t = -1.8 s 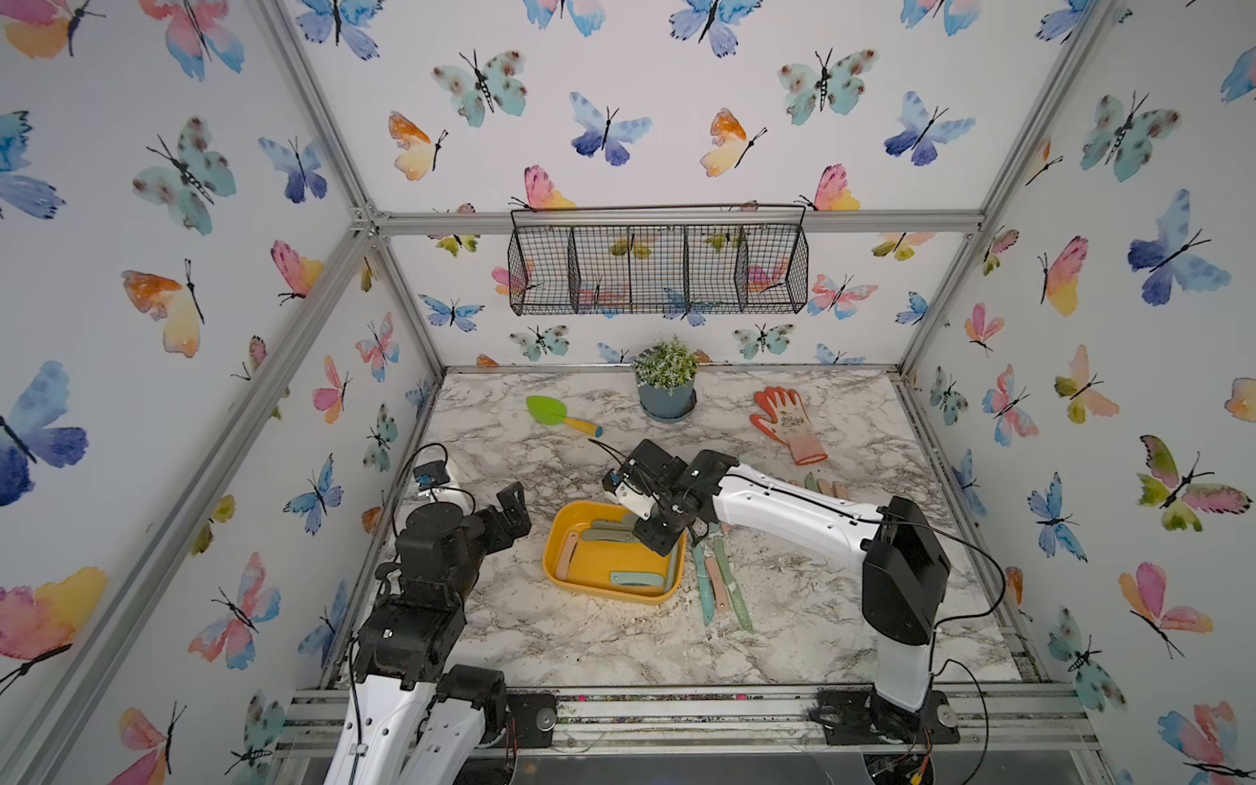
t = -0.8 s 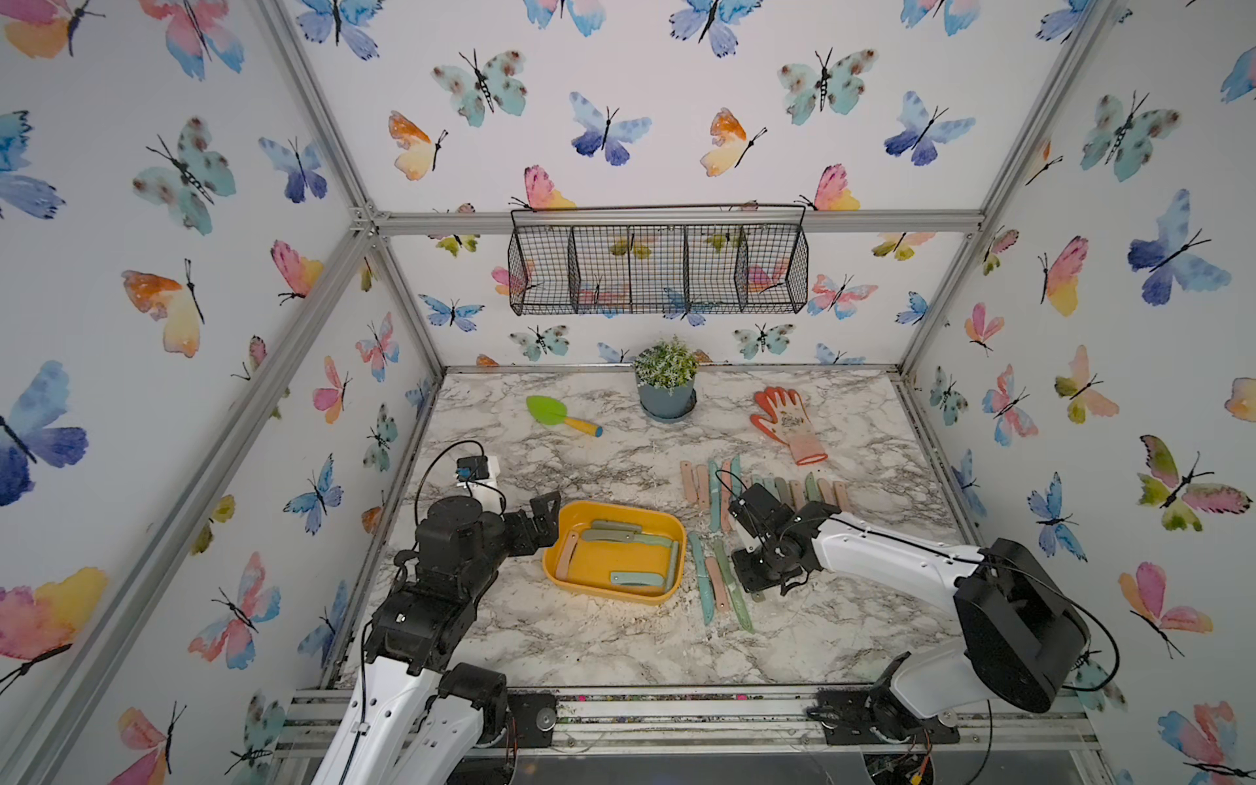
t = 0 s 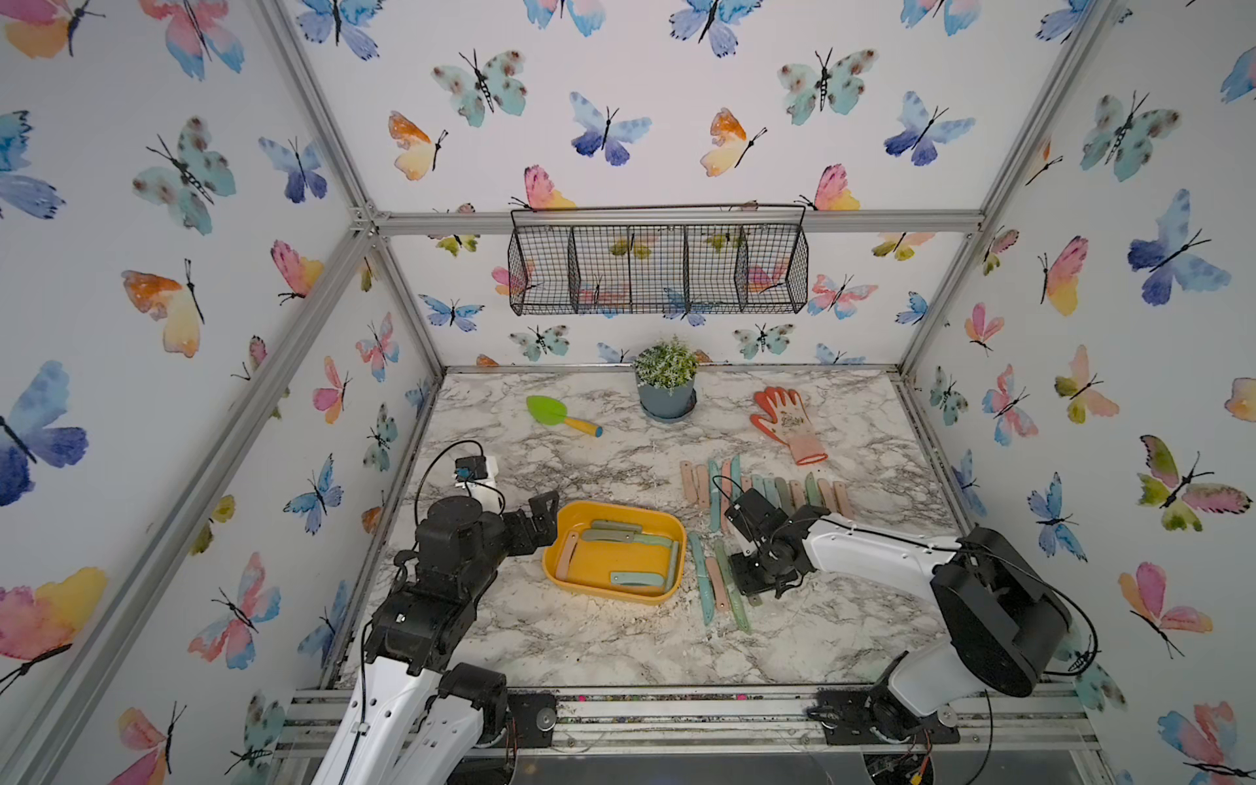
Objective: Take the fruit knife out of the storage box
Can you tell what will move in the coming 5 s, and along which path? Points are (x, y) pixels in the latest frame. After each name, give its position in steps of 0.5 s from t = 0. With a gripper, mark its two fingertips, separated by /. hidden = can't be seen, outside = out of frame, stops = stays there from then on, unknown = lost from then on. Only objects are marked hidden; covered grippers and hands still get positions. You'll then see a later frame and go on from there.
olive folding fruit knife: (606, 536) (606, 536) (606, 536) (606, 536) (606, 536) (606, 536) (607, 535) (608, 532) hidden (767, 575) (765, 577)
robot's left gripper: (501, 502)/(555, 495) (499, 502)/(553, 494) (455, 513)/(513, 491) (443, 516)/(501, 490) (443, 516)/(500, 490) (443, 516)/(500, 490) (443, 516)/(500, 490) (443, 516)/(500, 490) (462, 509)/(518, 489) stops
robot's right gripper: (741, 581)/(753, 578) (709, 534)/(726, 528) (632, 535)/(644, 518) (598, 539)/(608, 520) (600, 544)/(610, 524) (602, 539)/(609, 527) (602, 539)/(605, 532) (600, 535)/(602, 530) (666, 503)/(670, 500) (750, 555)/(754, 554) (756, 580)/(760, 580)

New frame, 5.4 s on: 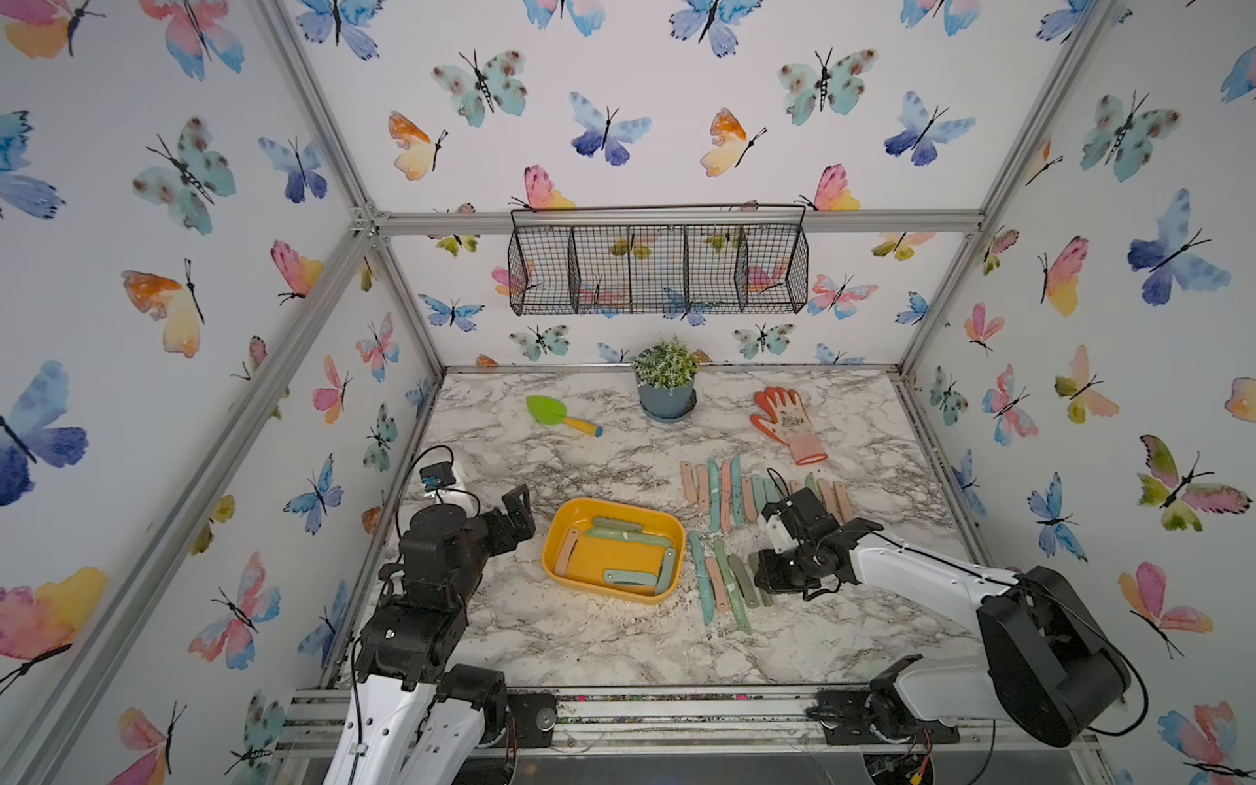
long light green fruit knife: (630, 536) (630, 536) (630, 536) (630, 536) (627, 540) (624, 543) (627, 540) (619, 540) (675, 555) (741, 572) (786, 584)
robot's left gripper: (468, 506)/(524, 489) (468, 506)/(524, 489) (465, 506)/(522, 489) (443, 514)/(500, 488) (442, 514)/(499, 488) (442, 514)/(499, 488) (442, 515)/(499, 488) (442, 515)/(499, 488) (442, 515)/(499, 489) (454, 511)/(511, 489) (456, 511)/(513, 489)
robot's right gripper: (757, 580)/(764, 580) (752, 559)/(770, 559) (673, 535)/(687, 525) (627, 534)/(639, 521) (638, 546)/(651, 532) (634, 547)/(644, 533) (635, 548)/(640, 540) (630, 551)/(634, 543) (642, 539)/(646, 532) (743, 558)/(751, 554) (784, 594)/(794, 593)

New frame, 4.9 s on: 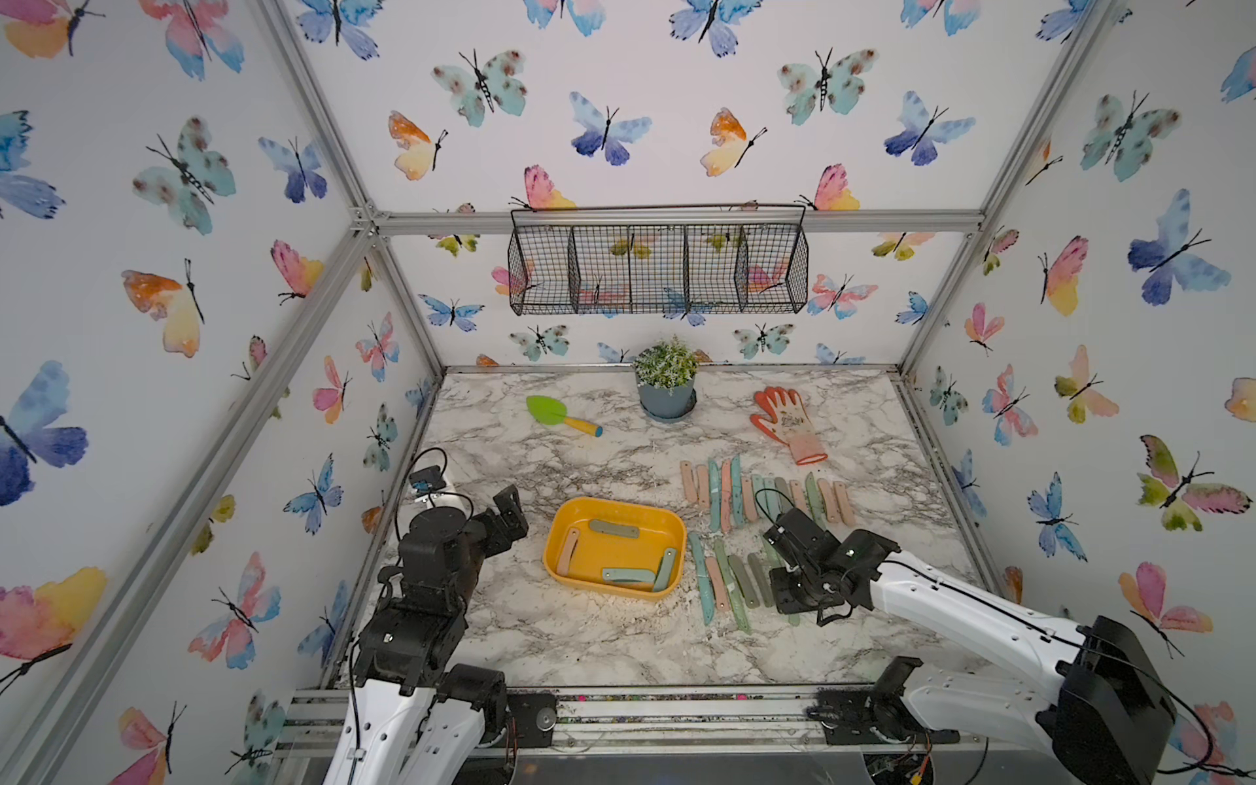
robot's right gripper: (782, 593)/(792, 591) (778, 597)/(789, 596) (769, 588)/(784, 587) (752, 571)/(766, 569) (649, 523)/(663, 509) (602, 538)/(613, 521) (602, 541)/(612, 524) stops

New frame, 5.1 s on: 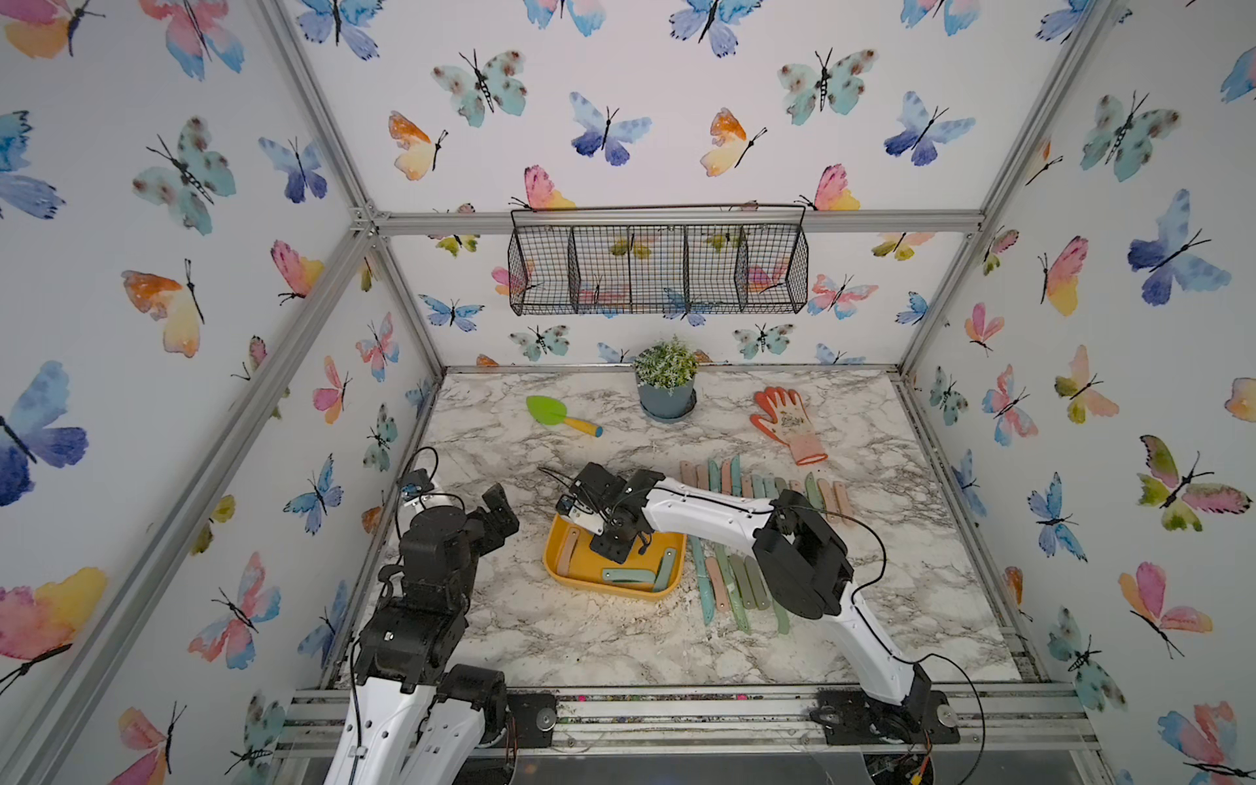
olive folding fruit knife: hidden hidden hidden hidden hidden (677, 518) (772, 567) (784, 581) stops
robot's right gripper: (599, 551)/(609, 530) (592, 544)/(603, 524) (592, 549)/(603, 528) (599, 544)/(605, 534) (599, 534)/(605, 525) (669, 508)/(678, 500) (779, 557)/(793, 555) (783, 571)/(798, 570) (689, 506)/(706, 494) (607, 558)/(618, 533) (596, 583)/(604, 553)

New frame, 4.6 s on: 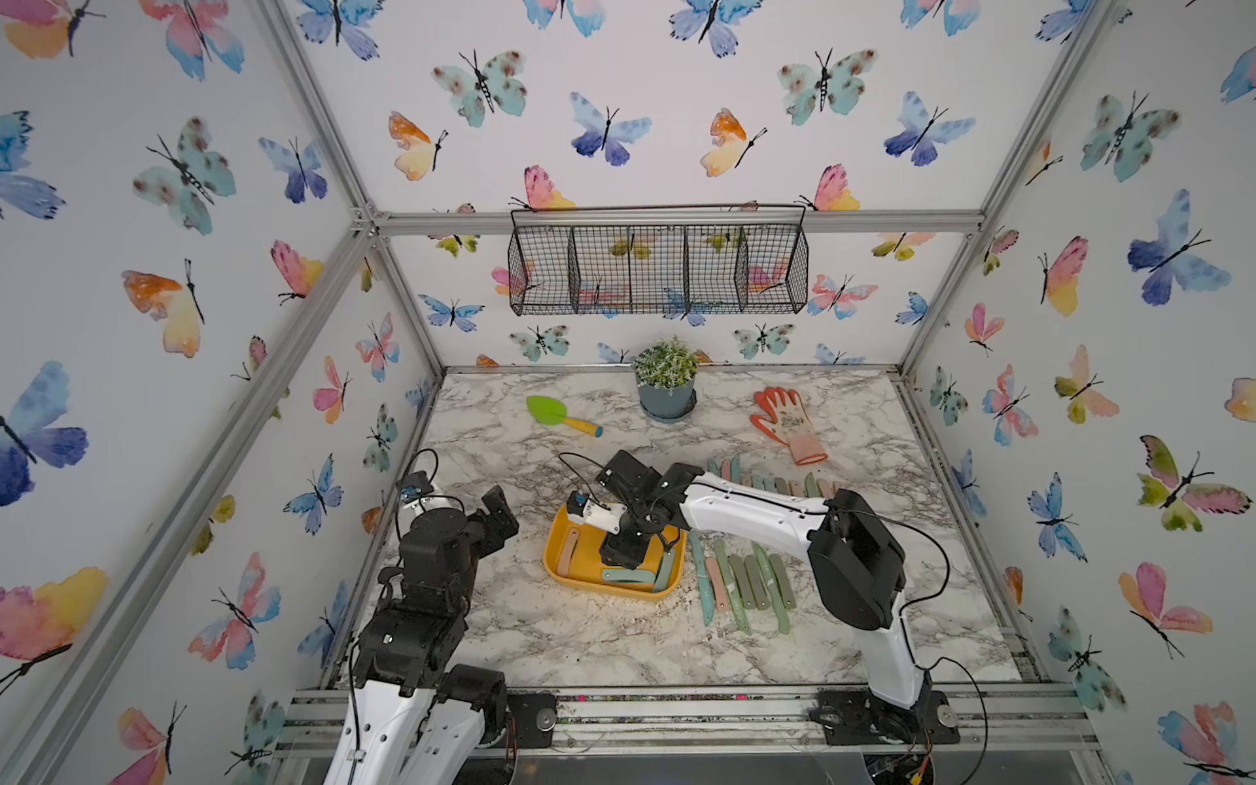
teal folding fruit knife: (628, 575) (628, 575) (633, 568) (637, 564) (638, 563) (639, 563) (641, 563) (642, 563) (642, 563) (648, 560) (679, 541)
robot's right gripper: (601, 562)/(611, 535) (598, 587)/(605, 557) (608, 558)/(618, 530) (600, 555)/(609, 528) (606, 567)/(619, 545) (607, 566)/(623, 545) (619, 548)/(638, 528) (626, 551)/(645, 533) (623, 562)/(642, 544) (627, 556)/(639, 545) (626, 549)/(635, 541)

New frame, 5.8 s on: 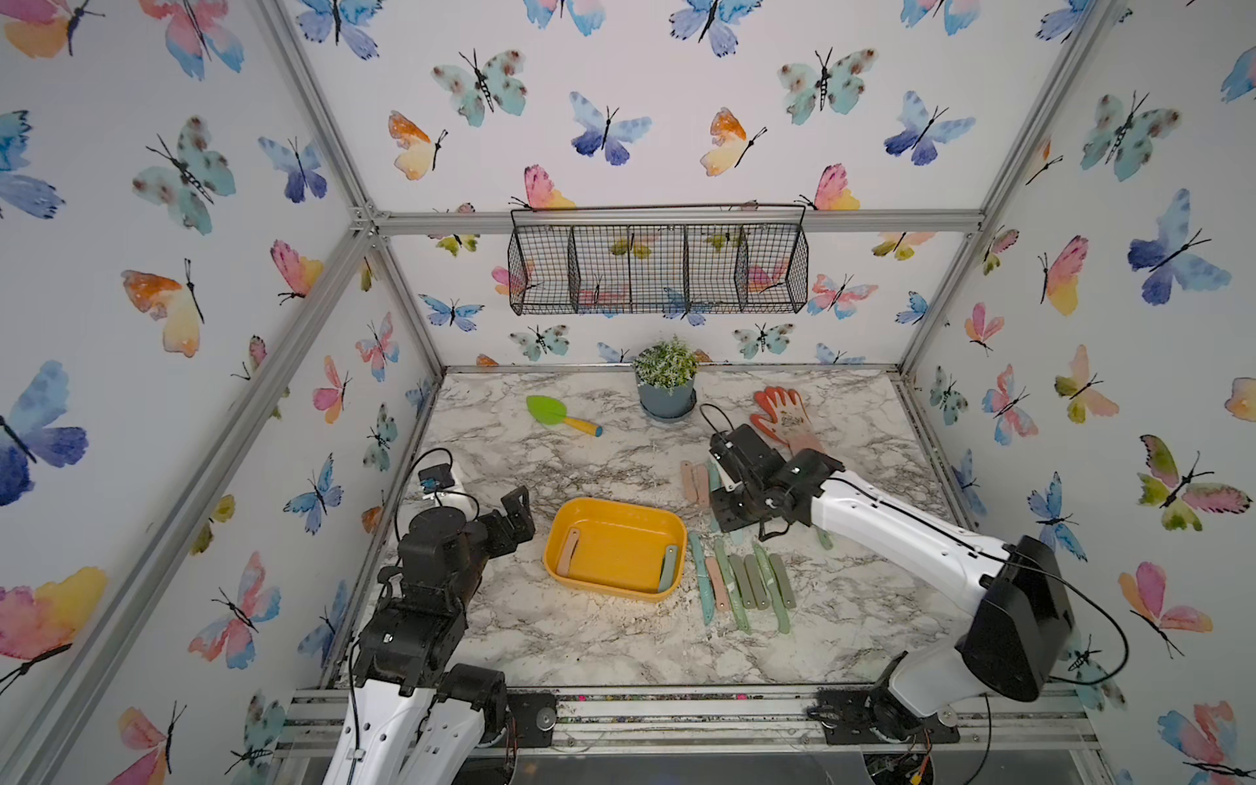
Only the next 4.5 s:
teal folding fruit knife: (728, 512) (752, 534) (776, 556) (799, 577) (799, 577) (799, 577) hidden hidden hidden hidden
robot's right gripper: (723, 509)/(735, 506) (795, 544)/(808, 544) (791, 561)/(804, 560) (790, 567)/(807, 566) (729, 494)/(750, 488) (617, 551)/(632, 530) (571, 543)/(592, 530) (556, 549)/(581, 536) (549, 552)/(576, 536) (574, 553)/(601, 535)

